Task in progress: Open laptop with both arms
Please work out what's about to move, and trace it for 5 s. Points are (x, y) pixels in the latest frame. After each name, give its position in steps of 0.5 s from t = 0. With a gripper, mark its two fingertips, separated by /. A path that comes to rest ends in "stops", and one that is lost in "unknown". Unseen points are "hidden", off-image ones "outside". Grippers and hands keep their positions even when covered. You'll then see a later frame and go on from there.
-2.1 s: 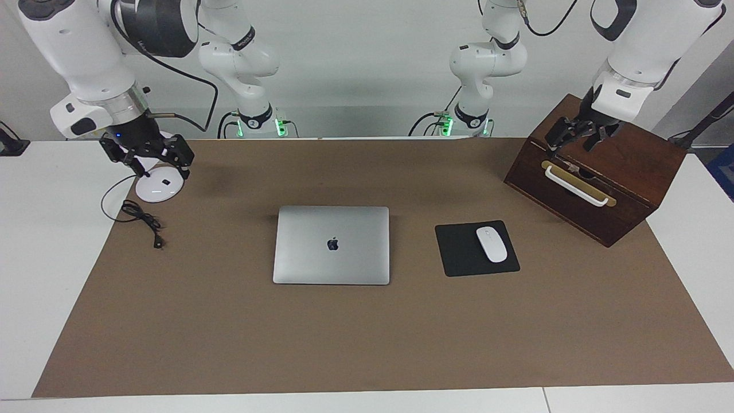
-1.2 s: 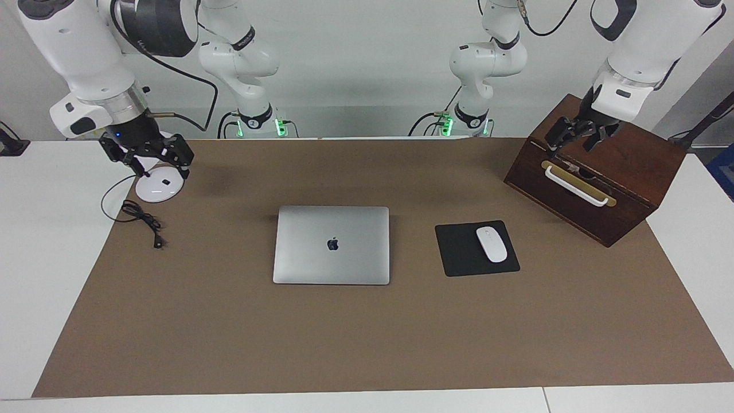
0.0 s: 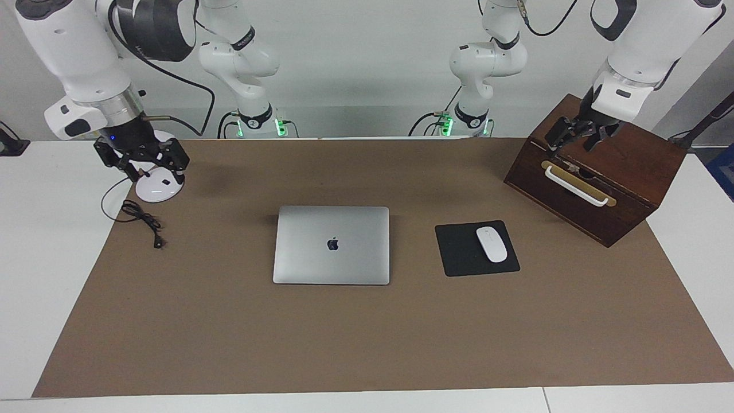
robot's left gripper: (553, 154)/(586, 147) (553, 154)/(586, 147) (552, 154)/(586, 147) (547, 166)/(573, 161) (530, 169)/(533, 168) (524, 167)/(524, 167) (504, 167)/(504, 167) (481, 173)/(481, 173) (466, 183)/(466, 182) (454, 197)/(454, 197) (435, 211)/(435, 211)
robot's right gripper: (138, 179)/(180, 181) (176, 186)/(211, 184) (220, 185)/(246, 183) (266, 175)/(286, 175) (303, 163)/(318, 166) (314, 163)/(328, 169) (313, 171)/(327, 179) (314, 179)/(328, 189) (319, 189)/(333, 200) (320, 192)/(335, 203) (321, 197)/(336, 208)

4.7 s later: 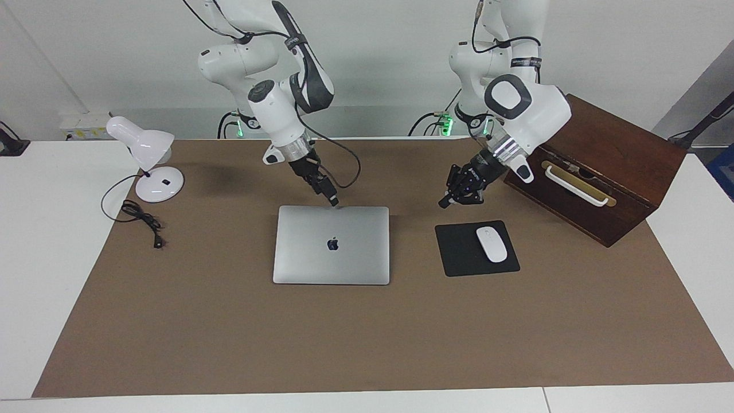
robot's left gripper: (445, 205)/(445, 205) (434, 212)/(434, 212) (432, 217)/(432, 216) (419, 219)/(419, 219) (398, 221)/(397, 221) (388, 225)/(388, 225) (383, 225)/(383, 225) stops

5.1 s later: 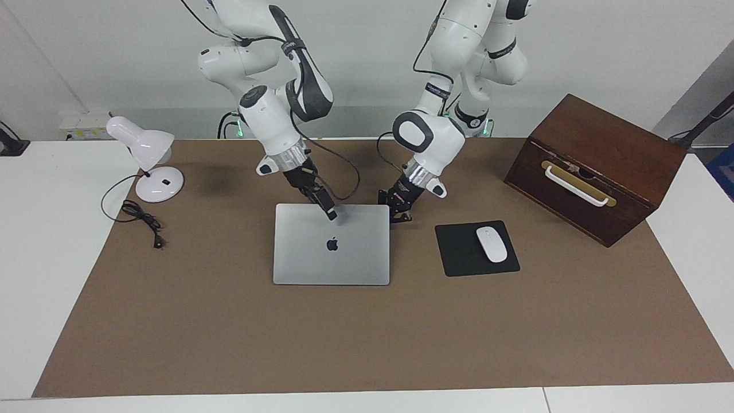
robot's right gripper: (318, 208)/(333, 218) (318, 220)/(332, 230) (315, 229)/(329, 239) (311, 241)/(325, 250) (311, 254)/(325, 264) (311, 264)/(324, 275) (310, 274)/(323, 286) (312, 276)/(324, 287) (323, 263)/(338, 273) (327, 224)/(342, 234) (283, 202)/(302, 210)

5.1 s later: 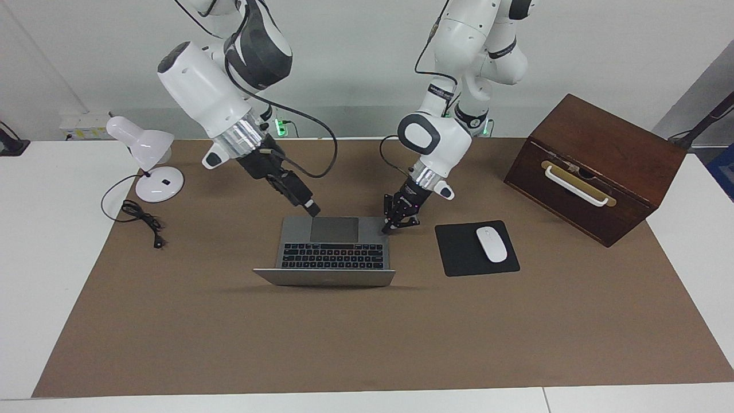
robot's left gripper: (392, 238)/(392, 237) (425, 247)/(425, 247) (464, 259)/(464, 259) (482, 250)/(482, 250) (509, 233)/(509, 233) (523, 210)/(523, 209) (531, 183)/(534, 183) (531, 179)/(552, 174) (542, 171)/(573, 164) (542, 165)/(574, 158) (543, 164)/(575, 158)
robot's right gripper: (273, 203)/(294, 209) (212, 205)/(245, 205) (177, 183)/(217, 180) (159, 151)/(201, 148) (151, 141)/(193, 139) (151, 136)/(193, 135) (151, 135)/(193, 134) (152, 139)/(193, 138) (152, 145)/(194, 144) (152, 152)/(193, 151) (151, 153)/(193, 152)

